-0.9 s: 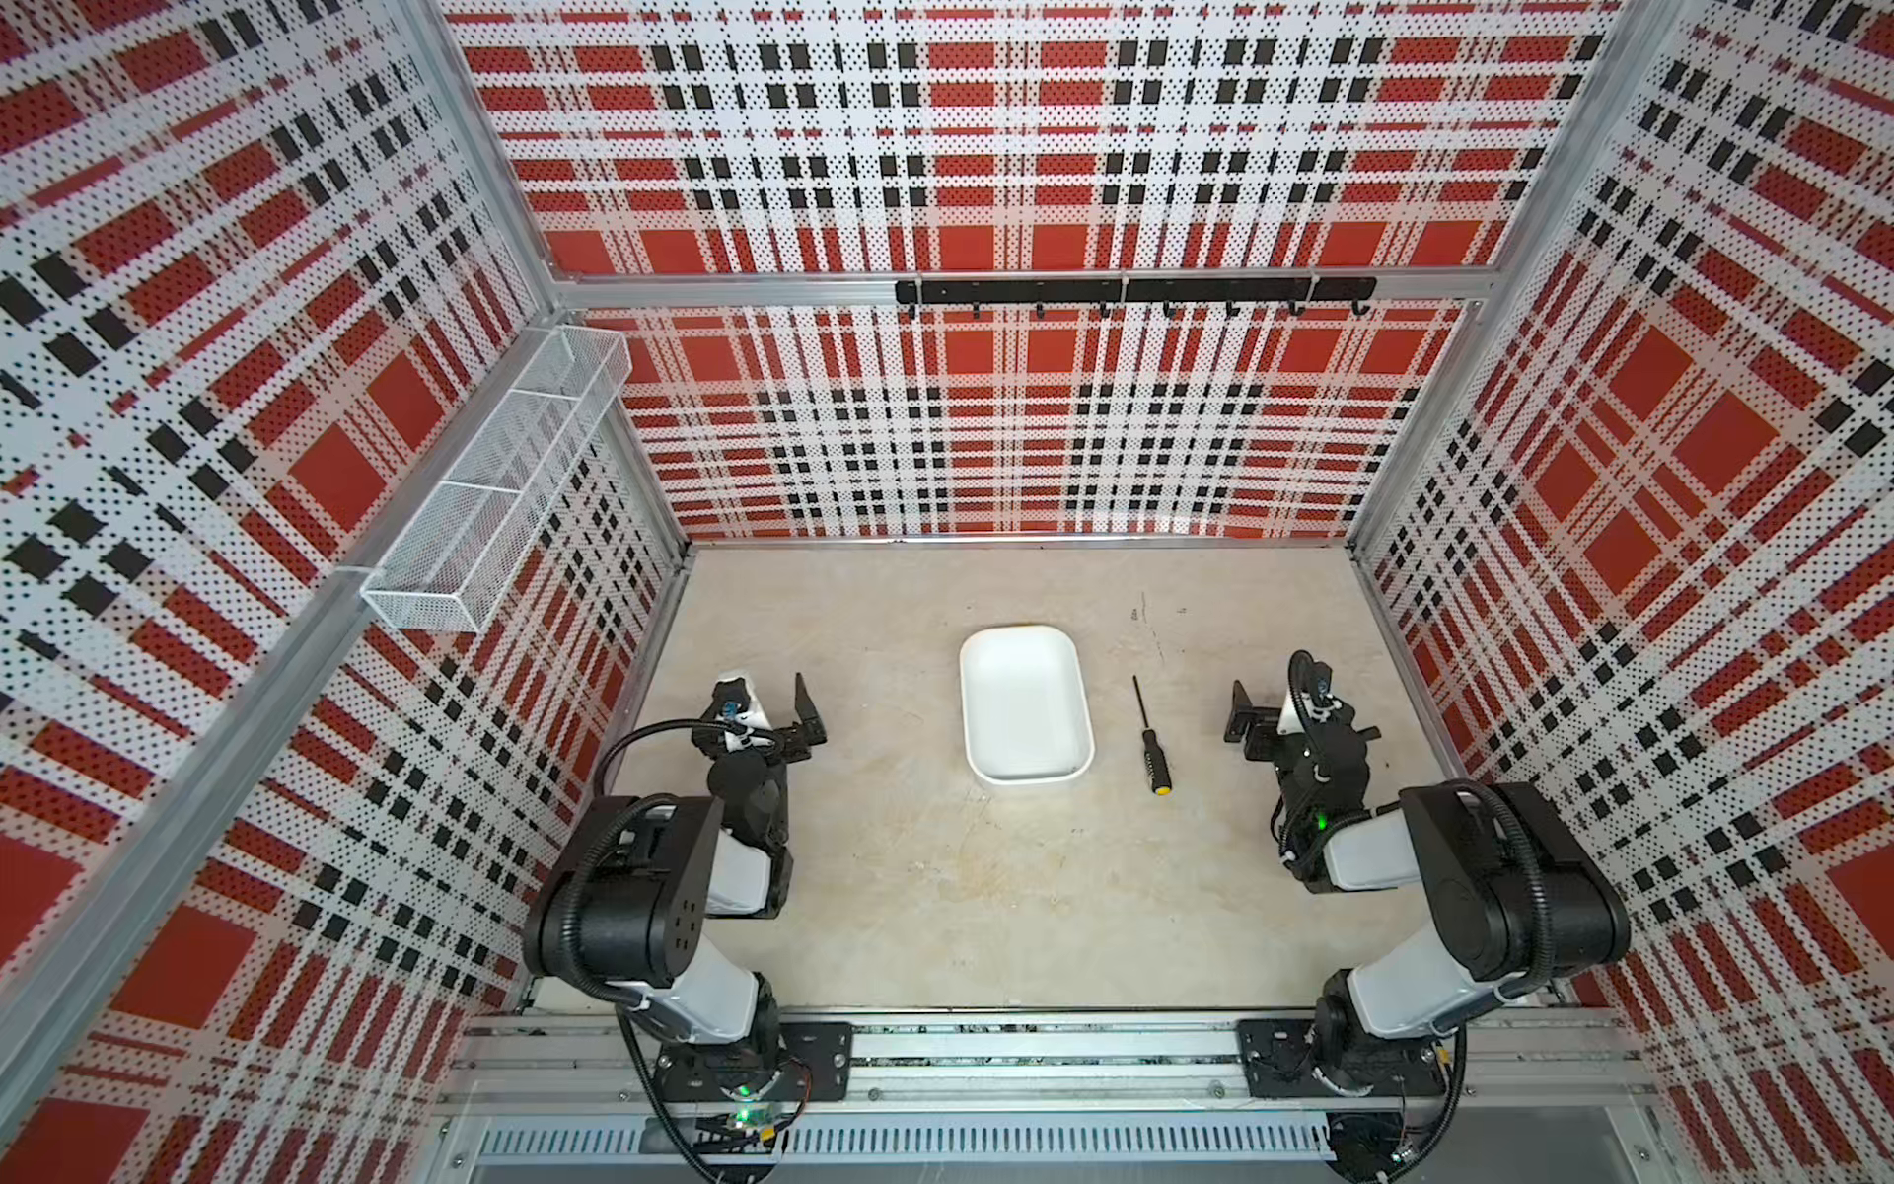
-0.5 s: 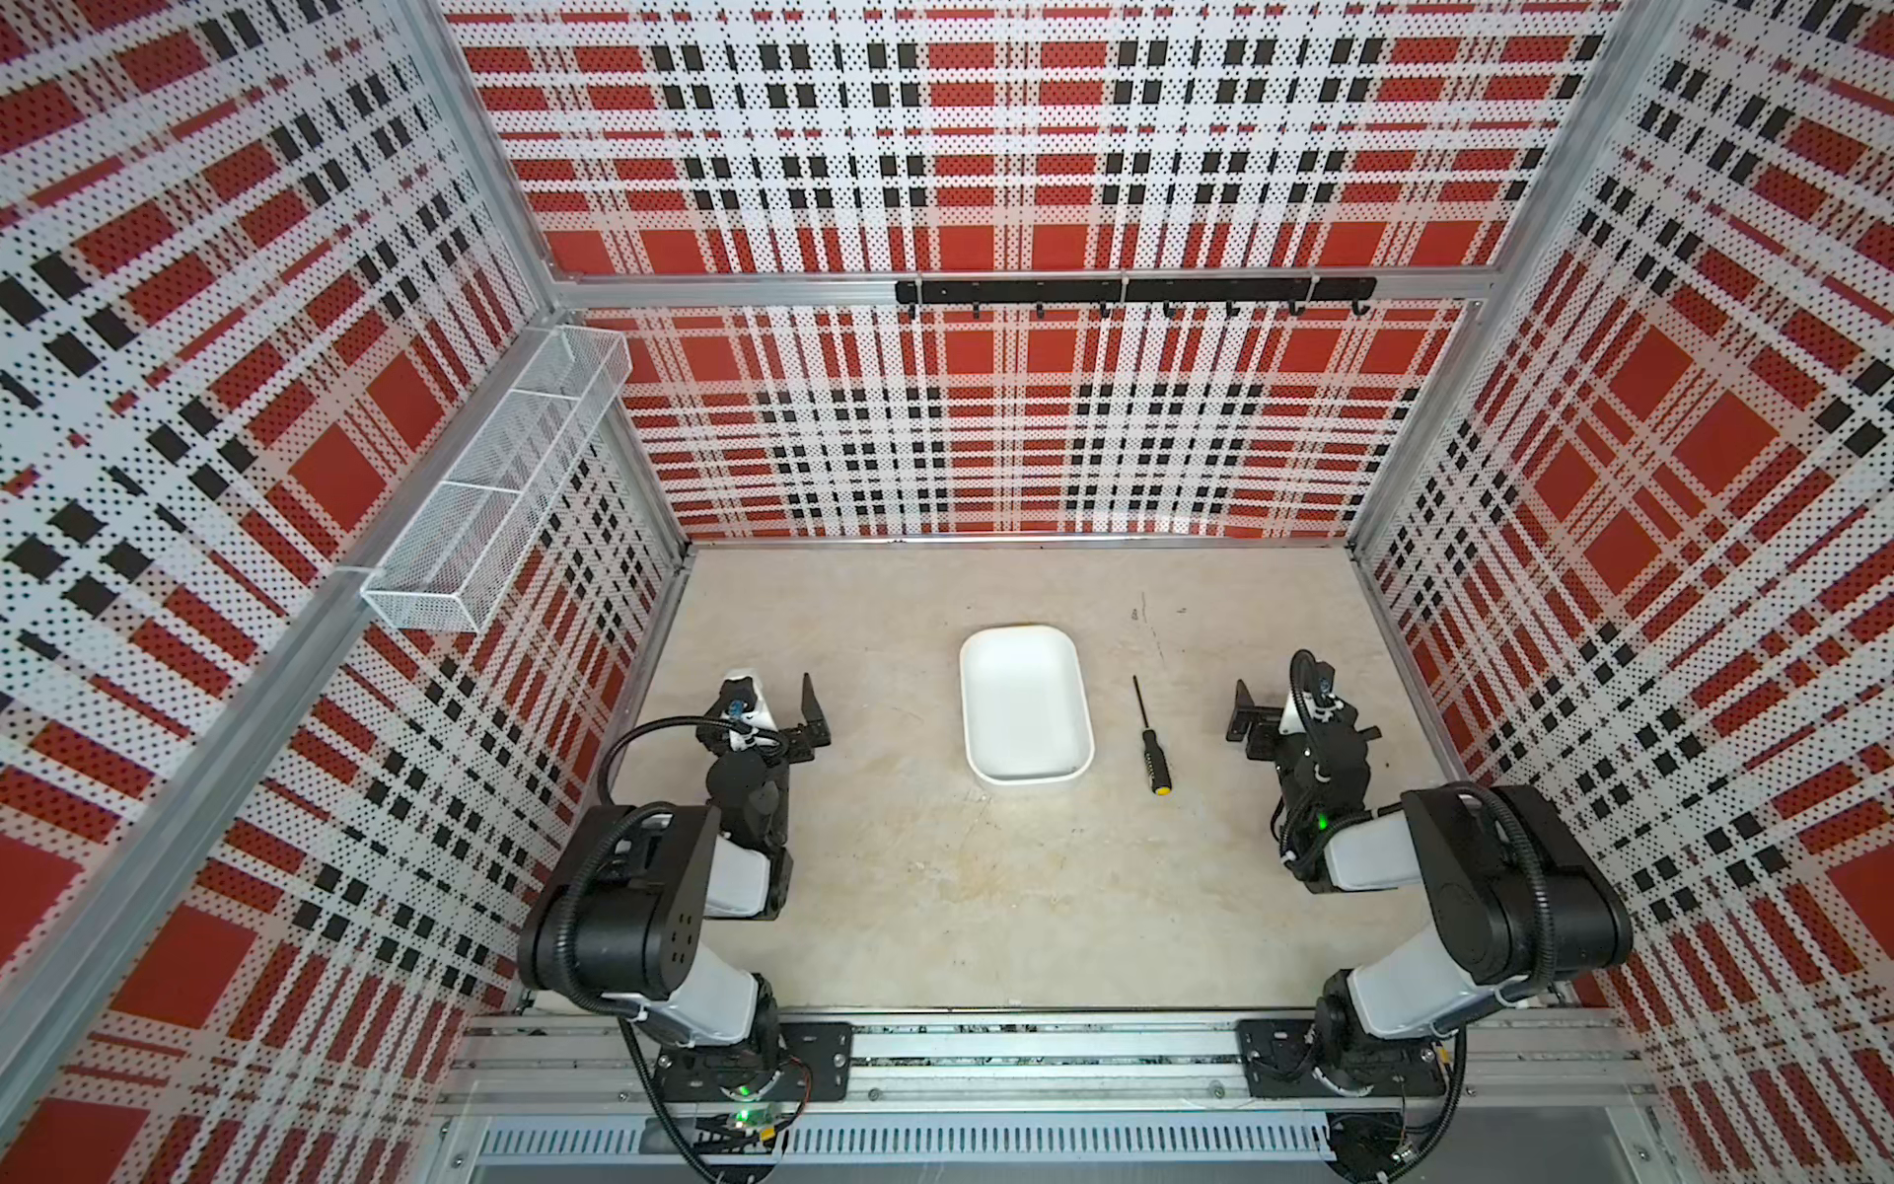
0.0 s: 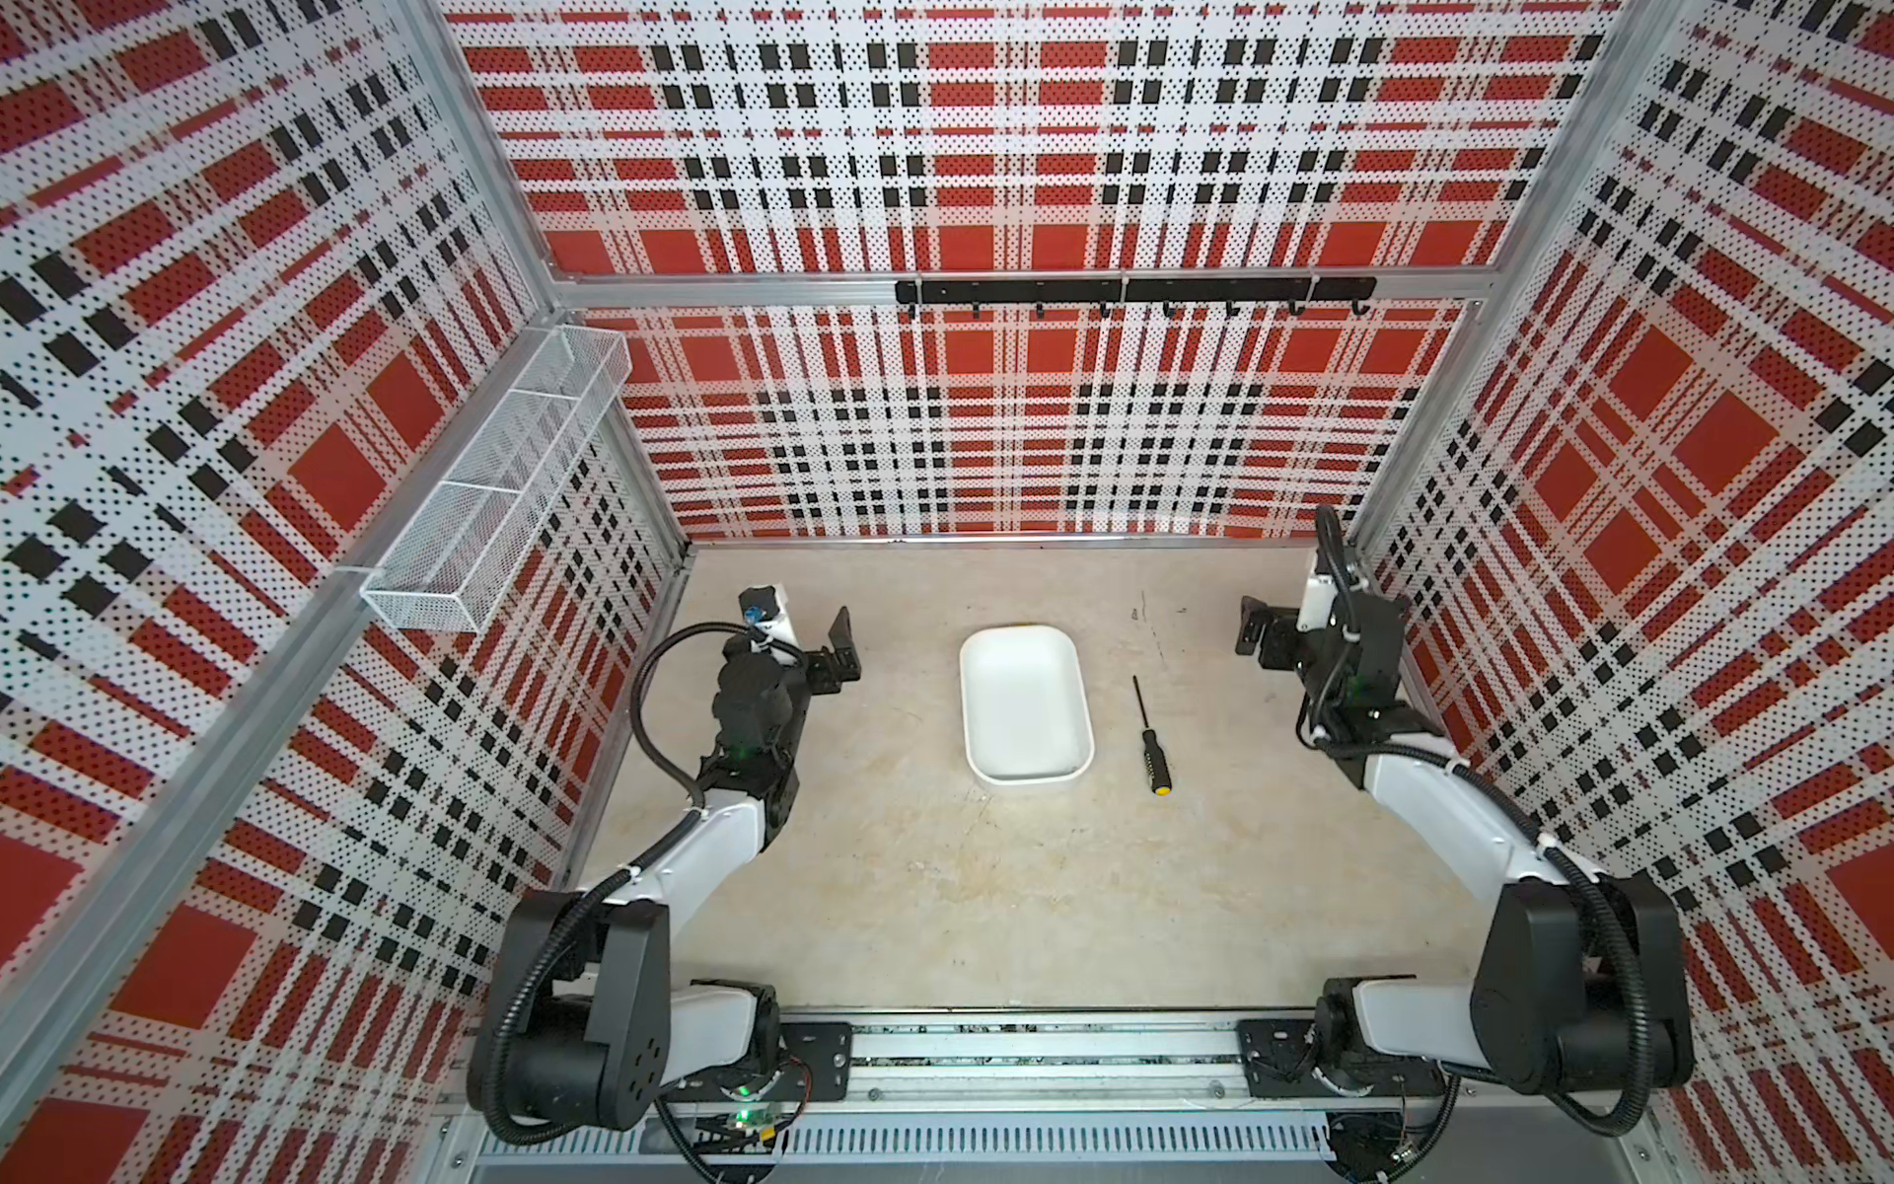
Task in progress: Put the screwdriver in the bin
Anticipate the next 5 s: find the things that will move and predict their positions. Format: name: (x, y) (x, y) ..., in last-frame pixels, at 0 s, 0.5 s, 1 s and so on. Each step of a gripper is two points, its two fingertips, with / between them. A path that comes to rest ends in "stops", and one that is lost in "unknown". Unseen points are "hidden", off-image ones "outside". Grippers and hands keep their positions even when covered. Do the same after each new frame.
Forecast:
black and yellow screwdriver: (1151, 740) (1151, 740) (1151, 740) (1151, 740) (1151, 740) (1151, 738) (1151, 642) (1087, 624) (1048, 678) (1034, 701) (1041, 714)
left gripper: (843, 607)/(781, 607) (897, 669)/(882, 642) (905, 699)/(888, 670) (911, 710)/(891, 681) (912, 710)/(893, 681) (912, 710)/(894, 681) (914, 710)/(894, 681) (921, 707)/(897, 681) stops
right gripper: (1243, 598)/(1302, 592) (1163, 710)/(1172, 678) (1138, 748)/(1176, 737) (1134, 762)/(1174, 759) (1146, 761)/(1167, 758) (1148, 756)/(1166, 753) (1143, 674)/(1161, 669) (1075, 658)/(1096, 653) (1039, 704)/(1060, 704) (1025, 724)/(1043, 724) (1032, 737)/(1051, 737)

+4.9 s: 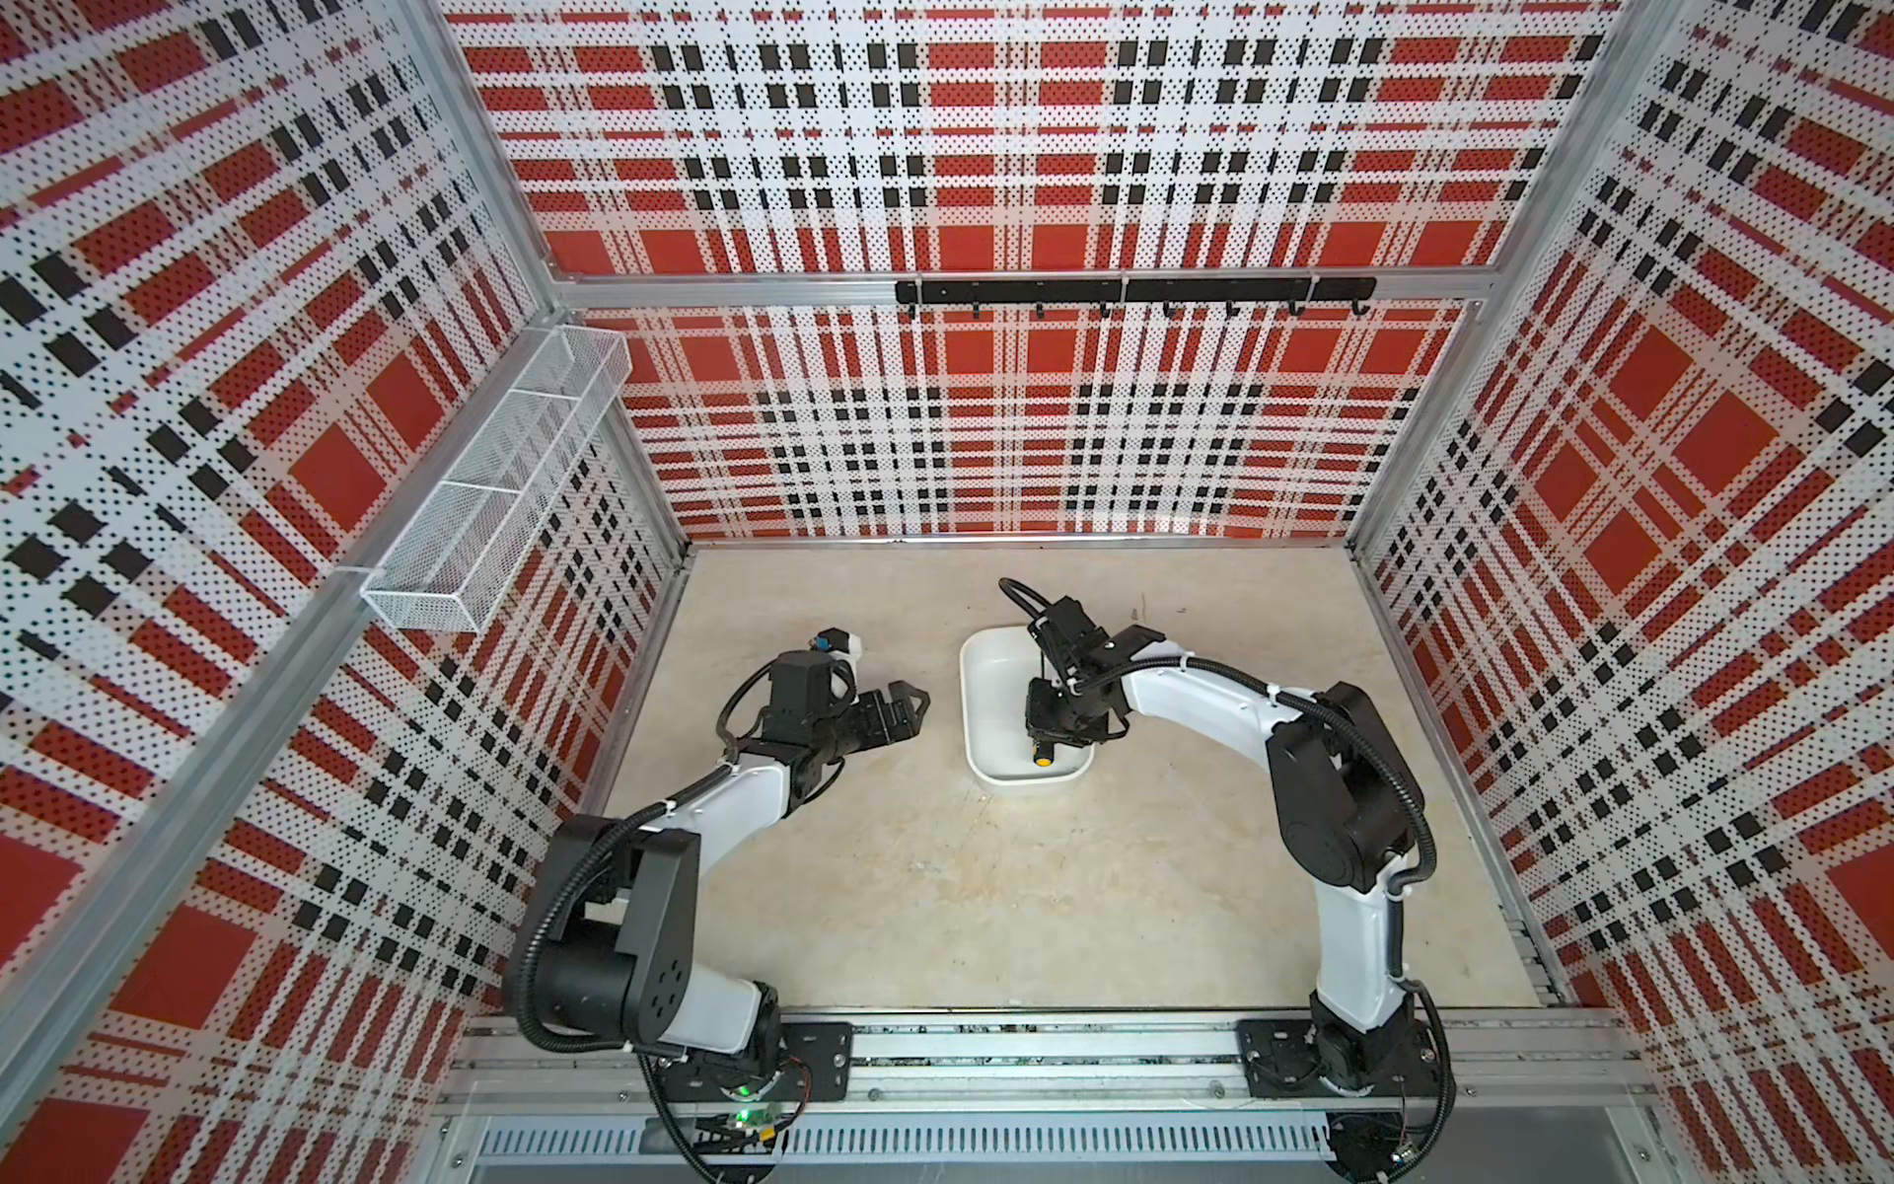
left gripper: (929, 707)/(903, 684) (929, 707)/(903, 684) (929, 707)/(903, 684) (929, 707)/(903, 684) (910, 667)/(877, 660) (850, 647)/(796, 652) (789, 681)/(728, 690) (790, 680)/(730, 687) (796, 668)/(737, 674) stops
right gripper: (1033, 737)/(1051, 737) (1025, 740)/(1051, 740) (1022, 742)/(1058, 742) (1012, 729)/(1064, 729) (1090, 713)/(1110, 680) (1206, 695)/(1223, 684) (1263, 718)/(1291, 712) (1263, 696)/(1296, 694) (1256, 678)/(1295, 678) (1244, 678)/(1296, 678) (1240, 678)/(1296, 678)

